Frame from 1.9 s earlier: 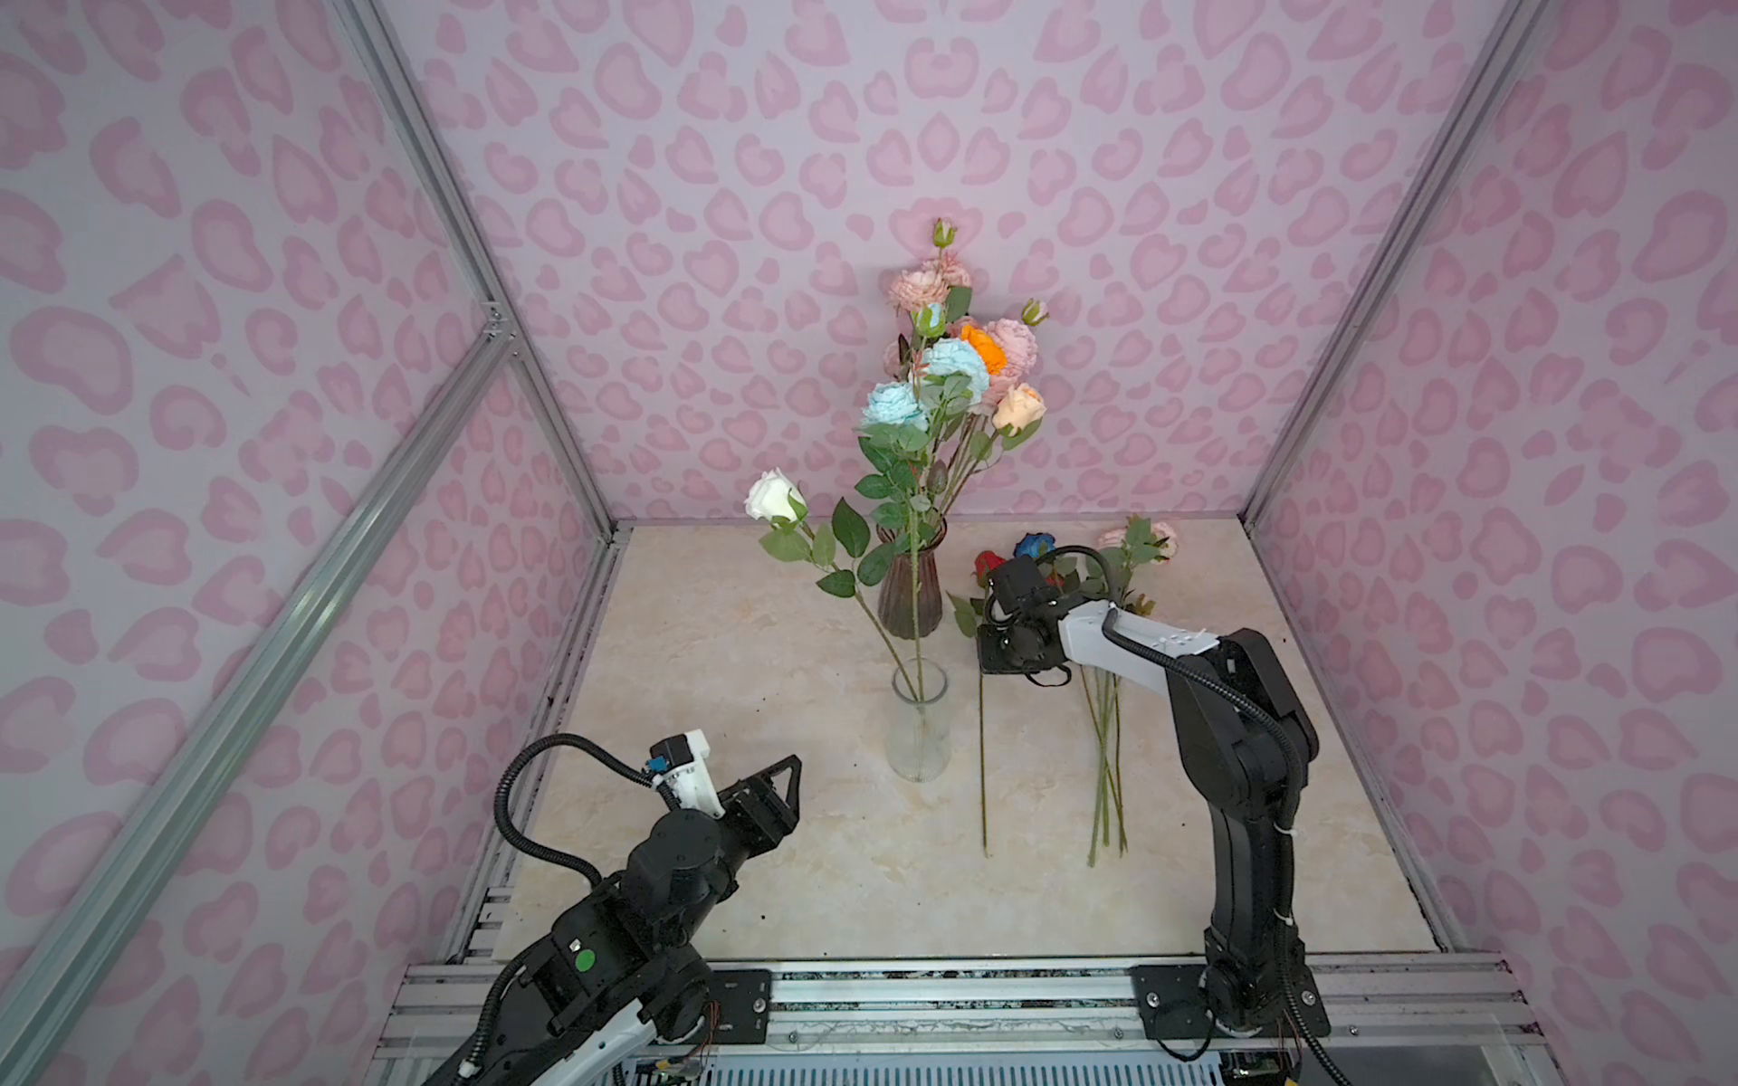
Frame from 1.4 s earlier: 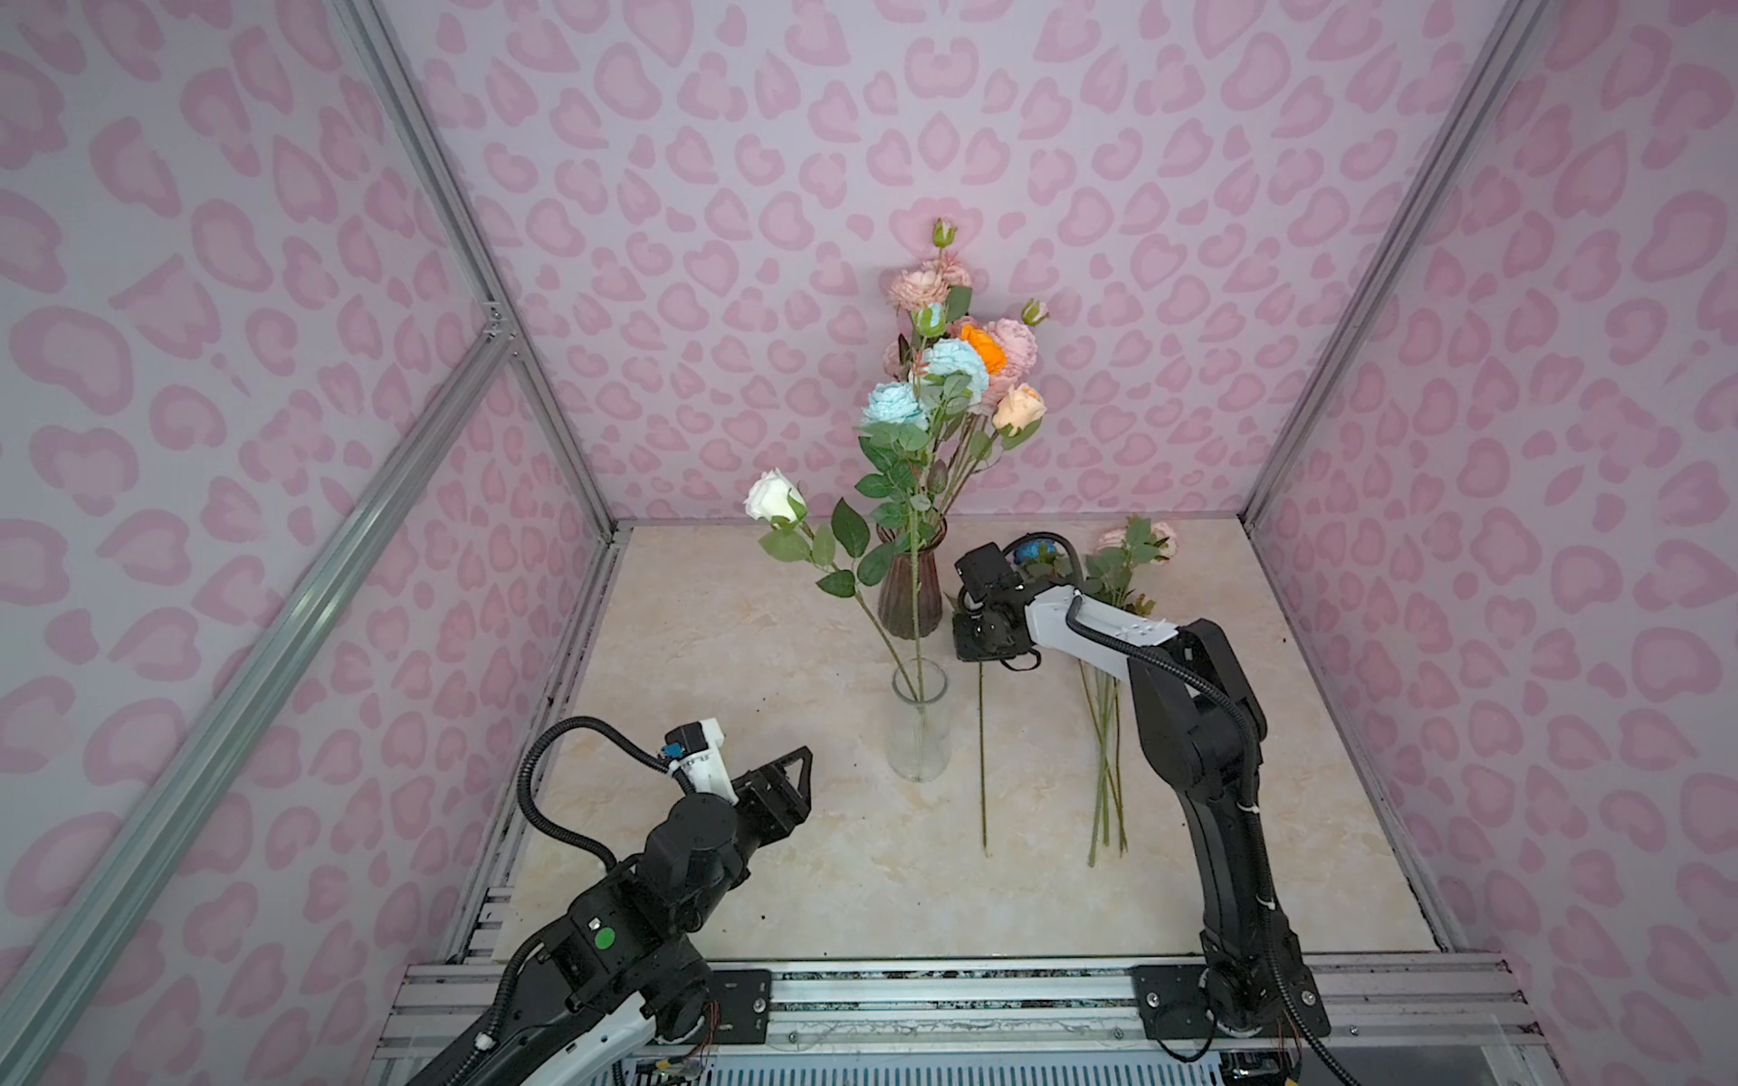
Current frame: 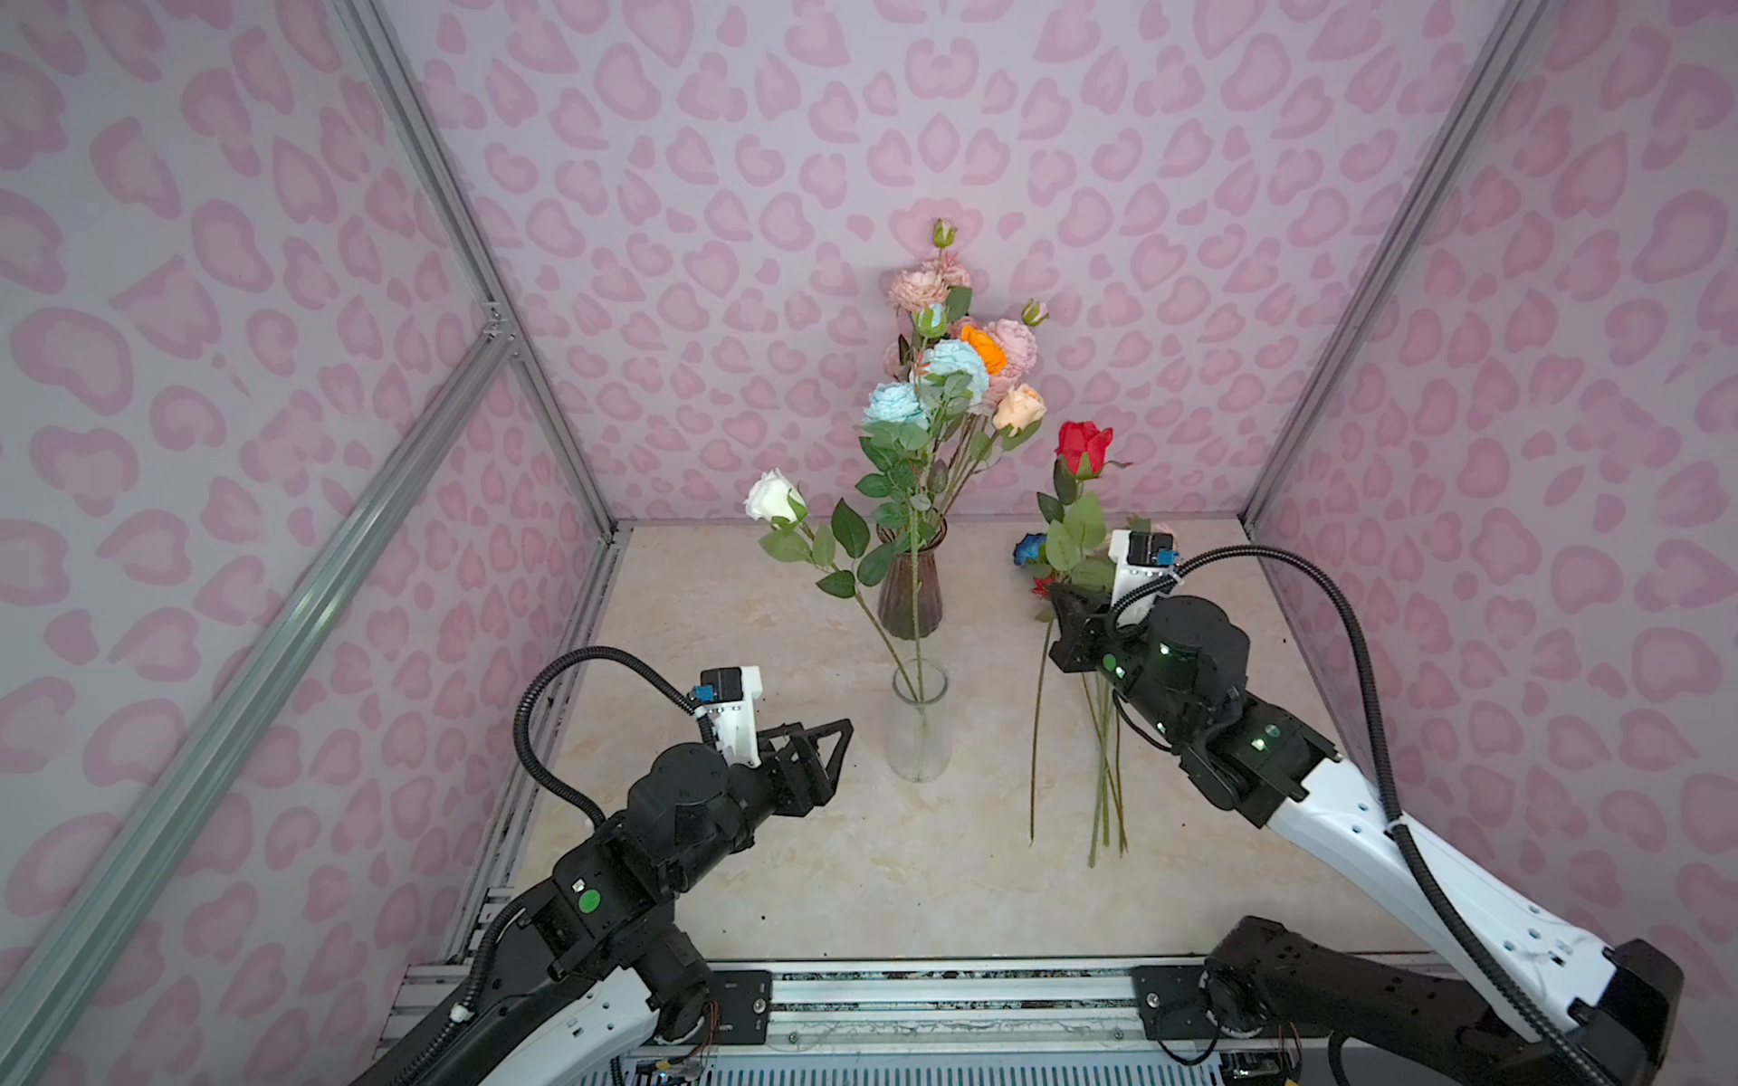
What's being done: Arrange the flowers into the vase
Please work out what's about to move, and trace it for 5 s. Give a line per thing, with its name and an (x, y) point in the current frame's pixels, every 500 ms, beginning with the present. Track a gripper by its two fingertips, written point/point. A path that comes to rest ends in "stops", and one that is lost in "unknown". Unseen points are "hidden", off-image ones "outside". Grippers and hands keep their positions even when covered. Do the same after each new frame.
large red rose: (1059, 614) (1037, 512) (1011, 473) (979, 530) (948, 586) stops
short pink peony stem: (1111, 717) (1111, 717) (1111, 717) (1111, 717) (1111, 717) (1111, 717) (1111, 717) (1110, 716) (1108, 714) (1108, 671) (1108, 630)
robot's left gripper: (803, 727)/(849, 725) (823, 706)/(868, 704) (822, 708)/(864, 706) (823, 720)/(866, 717) (820, 730)/(863, 725) (820, 734)/(863, 729) (823, 743)/(865, 741) (848, 774)/(888, 770) (848, 774)/(886, 769) (846, 765)/(885, 761) (894, 737)/(928, 752)
robot's right gripper: (1054, 586)/(1056, 586) (1065, 465)/(1066, 465) (993, 477)/(994, 477) (964, 562)/(965, 562) (938, 591)/(951, 590) (946, 612)/(971, 607) (1096, 623)/(1109, 624) (1099, 668)/(1116, 673) (1102, 687)/(1105, 688) (1109, 628)/(1110, 628) (1100, 595)/(1102, 595)

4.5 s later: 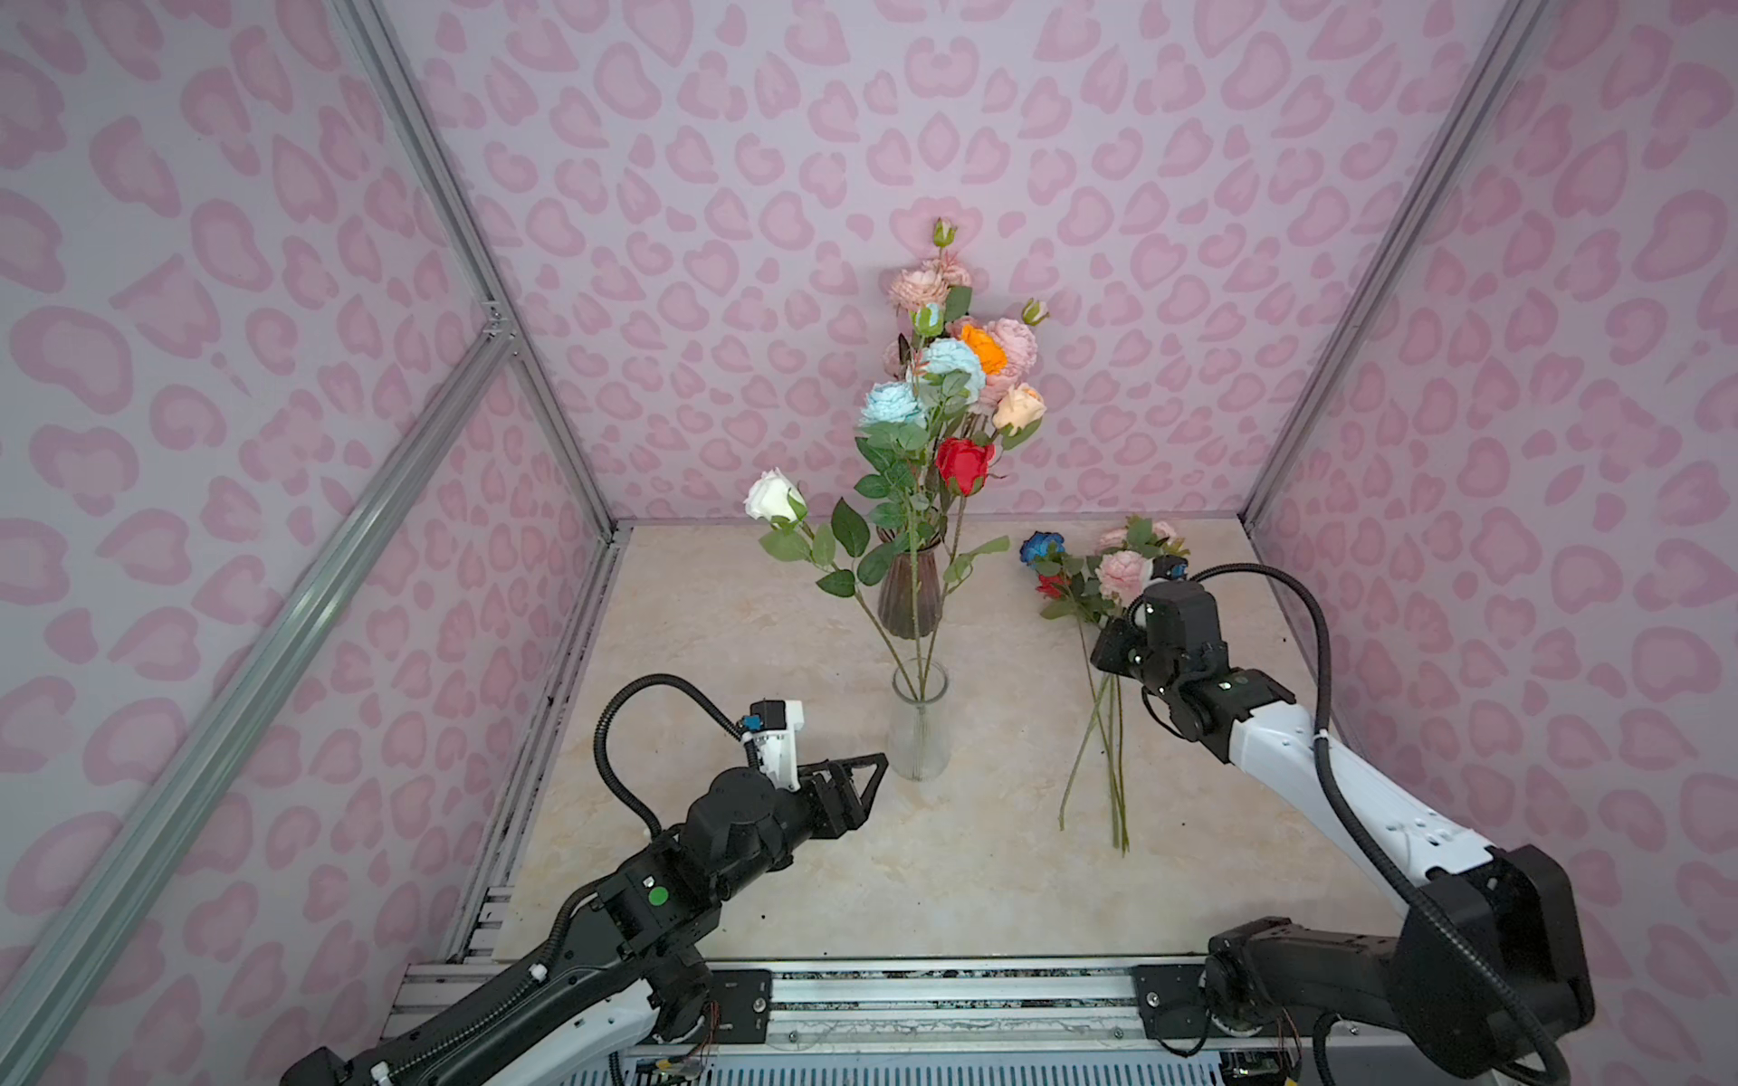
short pink peony stem: (1108, 671) (1108, 630) (1085, 626) (1062, 622) (1034, 613) (989, 574) (956, 522) (959, 524) (956, 543) (951, 562) (938, 592)
robot's left gripper: (846, 765)/(885, 761) (894, 737)/(928, 752) (975, 722)/(1009, 756) (1010, 686)/(1048, 724) (1019, 682)/(1032, 693) (987, 647)/(992, 650) (956, 560)/(961, 562) (948, 570)/(953, 573) (945, 589)/(950, 592) (940, 595)/(945, 597) (932, 607)/(945, 613)
robot's right gripper: (1109, 628)/(1110, 628) (1100, 595)/(1101, 595) (1093, 596)/(1095, 596) (1049, 608)/(1051, 607) (1019, 624)/(1020, 624) (1011, 644)/(1037, 624) (1058, 648)/(1085, 630) (1084, 654)/(1114, 639) stops

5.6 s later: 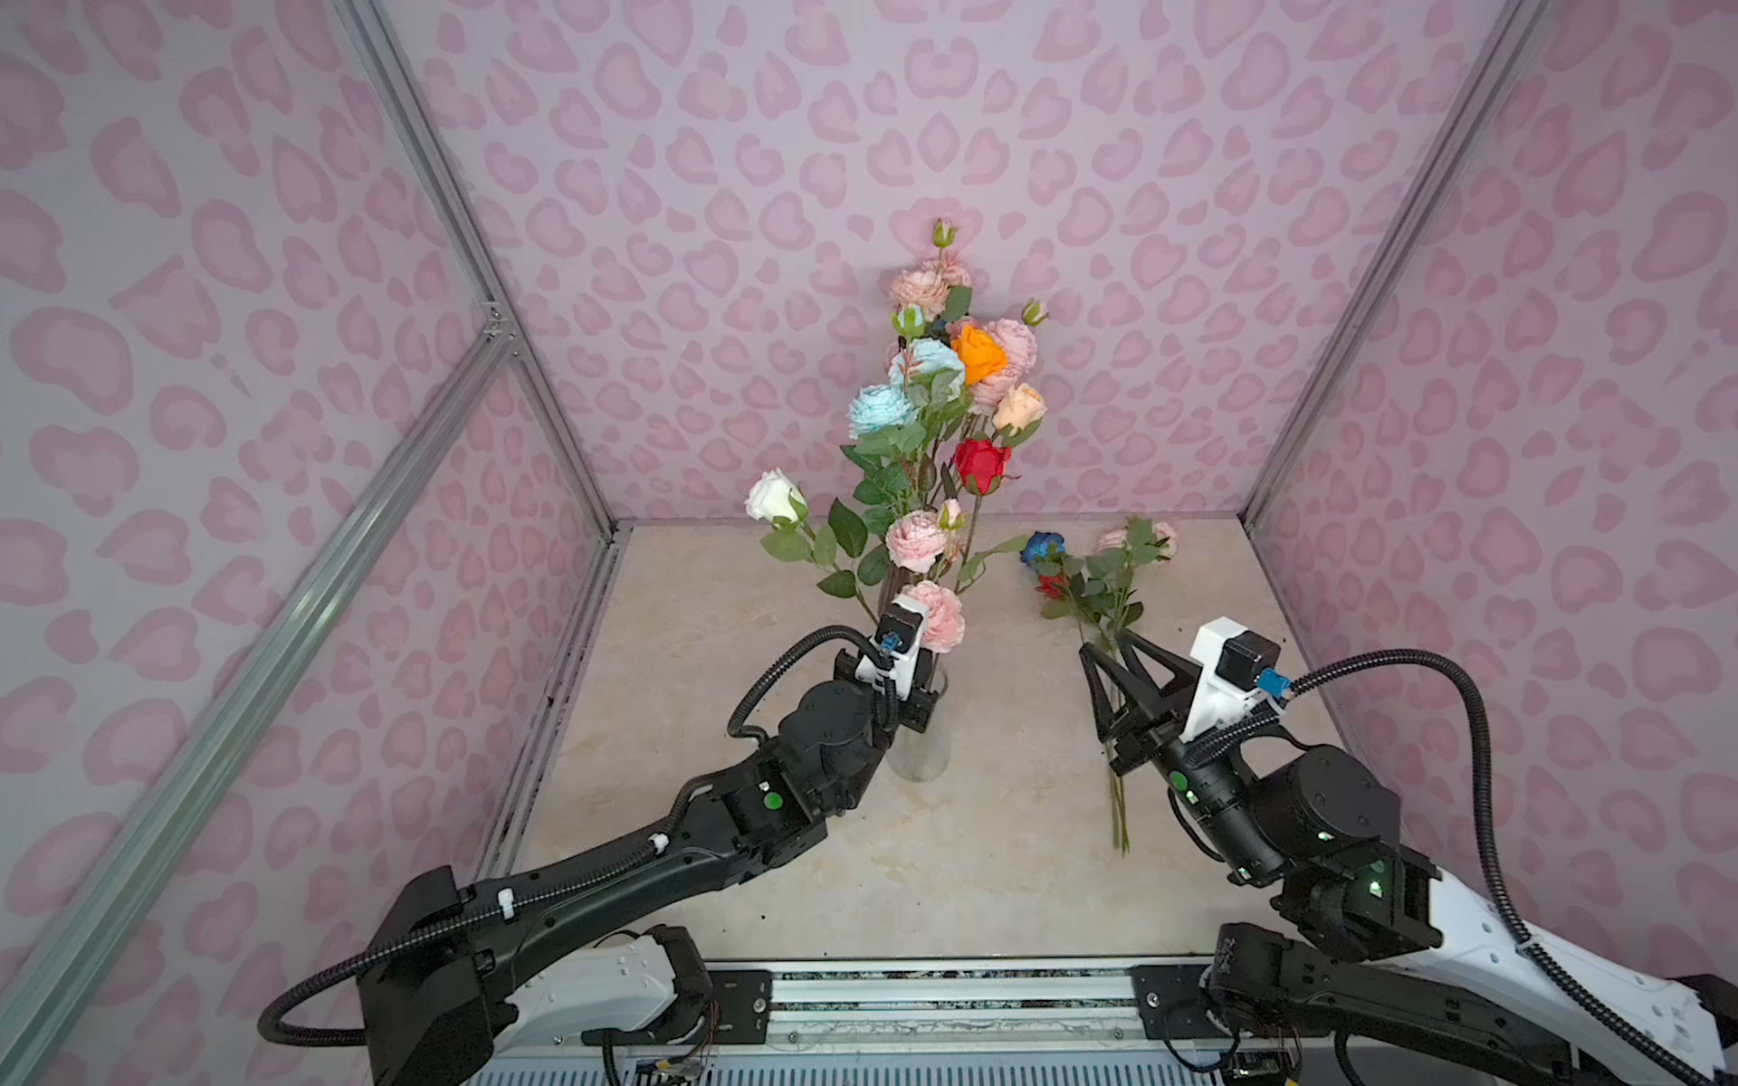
blue rose: (1086, 679) (1086, 679) (1086, 679) (1086, 679) (1086, 679) (1086, 679) (1086, 679) (1075, 641) (1100, 589) (1129, 550) (1153, 509)
robot's left gripper: (913, 617)/(935, 627) (883, 624)/(921, 643) (835, 633)/(902, 659) (806, 645)/(872, 667) (768, 725)/(824, 727) (811, 762)/(859, 760) (810, 767)/(857, 765) (813, 759)/(861, 757) (804, 753)/(853, 750) (788, 749)/(838, 741) (796, 762)/(846, 751)
robot's right gripper: (1082, 646)/(1114, 633) (1076, 643)/(1109, 630) (1072, 635)/(1106, 624) (1078, 630)/(1112, 621) (1112, 604)/(1142, 607) (1077, 631)/(1103, 634) (1076, 659)/(1095, 661) (1081, 626)/(1082, 626) (1094, 595)/(1095, 595) (1124, 568)/(1125, 568) (1133, 553)/(1134, 553)

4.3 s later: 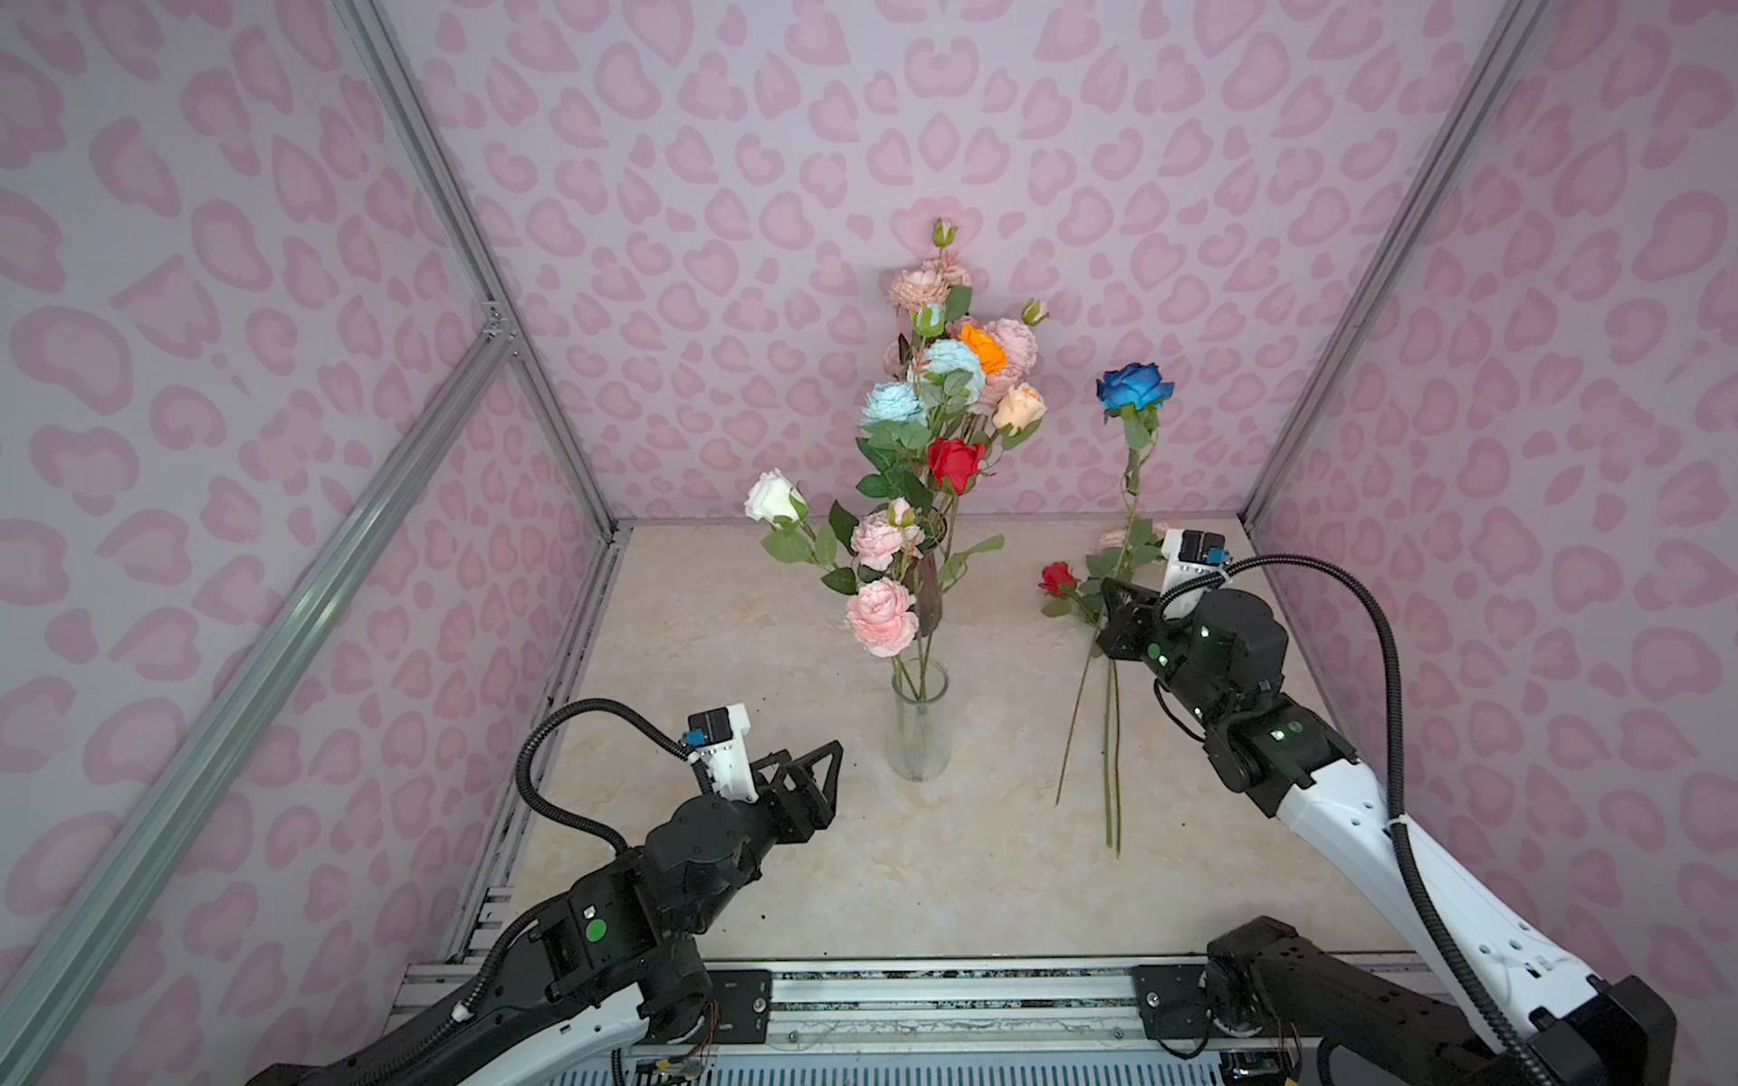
blue rose: (1116, 565) (1149, 527) (1160, 481) (1053, 433) (978, 466) (962, 526) (960, 566) stops
robot's left gripper: (790, 753)/(839, 747) (797, 757)/(847, 746) (774, 749)/(824, 735) (762, 754)/(816, 734) (757, 762)/(809, 743) (758, 762)/(811, 742) (762, 761)/(817, 741) (766, 759)/(821, 739) (806, 732)/(872, 731) (858, 739)/(921, 747) (871, 764)/(929, 769)
robot's right gripper: (1105, 582)/(1106, 583) (1129, 558)/(1130, 558) (1126, 538)/(1128, 538) (1024, 482)/(1025, 482) (968, 504)/(969, 503) (960, 553)/(962, 552) (945, 573)/(966, 562) (968, 590)/(991, 578) (1091, 590)/(1115, 590) (1126, 620)/(1149, 629) (1110, 657)/(1118, 660)

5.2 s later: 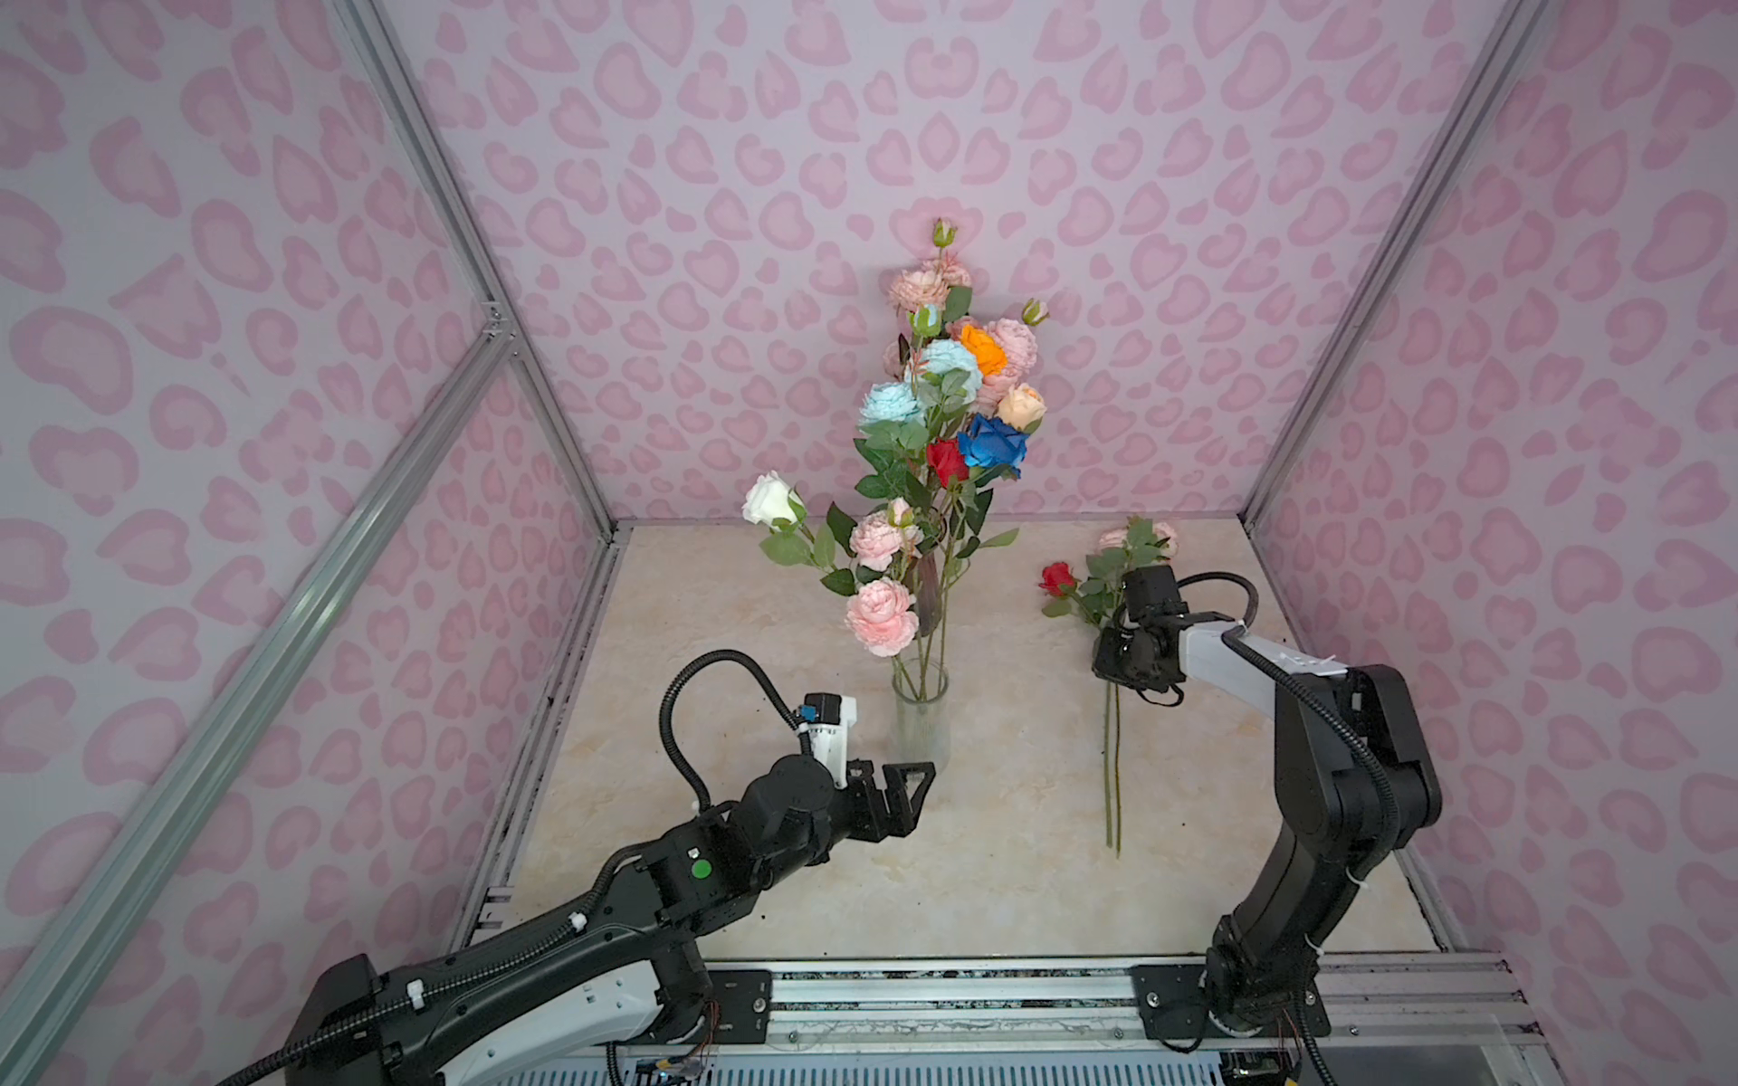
long leafy peach-pink peony stem: (1119, 668) (1122, 648) (1140, 575) (1163, 495) (1119, 462) (1044, 471) (1005, 482) (980, 494) (972, 477) (1010, 420) (1022, 367)
robot's left gripper: (875, 766)/(932, 770) (879, 766)/(936, 770) (886, 753)/(942, 765) (886, 722)/(934, 758) (945, 720)/(989, 770) (974, 736)/(985, 751) (940, 740)/(943, 743) (931, 744)/(934, 747) (928, 732)/(933, 737) (815, 707)/(858, 725) (756, 728)/(794, 733)
robot's right gripper: (1106, 668)/(1115, 671) (1105, 669)/(1107, 670) (1121, 615)/(1122, 616) (1109, 607)/(1111, 607) (1050, 636)/(1052, 635) (965, 661)/(965, 659) (957, 657)/(981, 627) (931, 629)/(950, 607) (932, 627)/(933, 626) (955, 577)/(956, 575) (946, 521)/(948, 520)

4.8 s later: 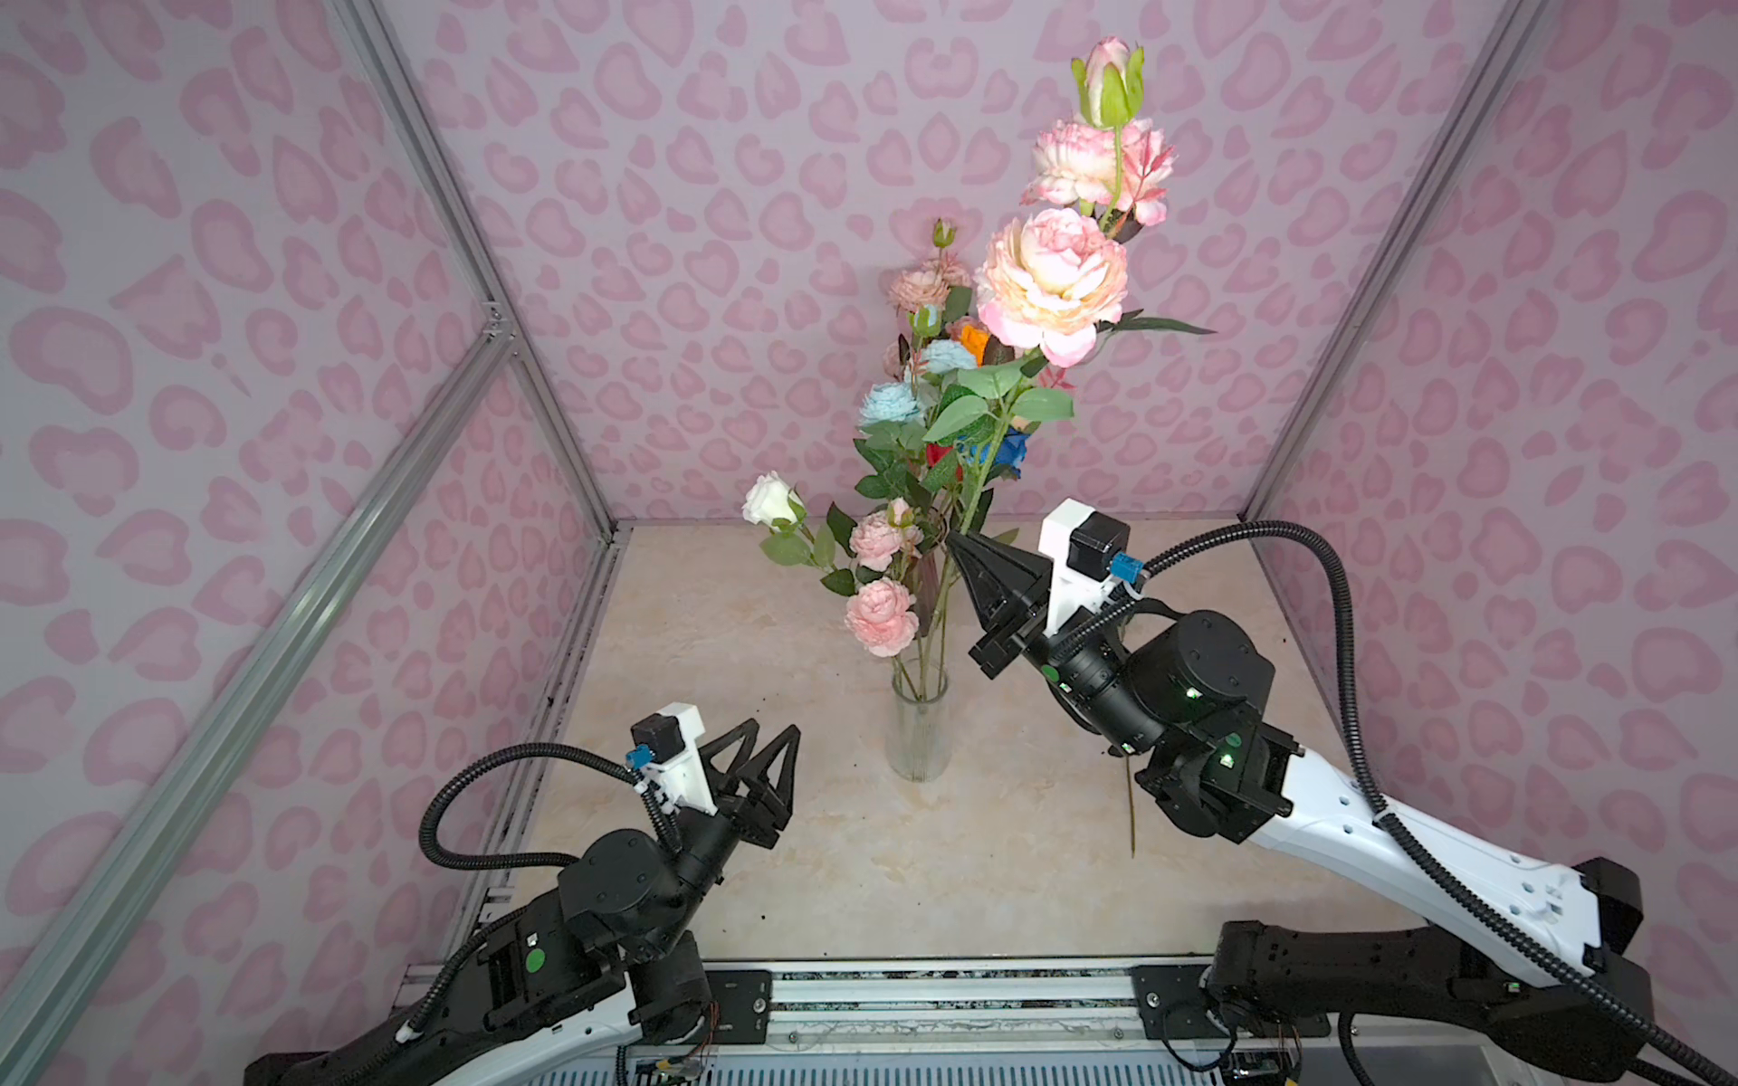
long leafy peach-pink peony stem: (1026, 361) (1015, 375) (1001, 400) (984, 441) (967, 475) (955, 497) (948, 519) stops
robot's left gripper: (759, 722)/(798, 729) (765, 725)/(805, 731) (769, 728)/(808, 734) (768, 729)/(807, 734) (769, 729)/(808, 735) (770, 729)/(810, 735) (773, 730)/(813, 735) (777, 734)/(817, 740) (779, 735)/(818, 741) (796, 712)/(844, 725) (891, 712)/(939, 731)
robot's right gripper: (951, 535)/(952, 533) (956, 513)/(957, 512) (951, 532)/(952, 531) (942, 557)/(943, 556) (932, 580)/(933, 580) (915, 604)/(927, 597) (909, 623)/(931, 610) (912, 643)/(938, 627) (924, 643)/(953, 627) (1026, 623)/(1058, 611) (1118, 643)/(1141, 649)

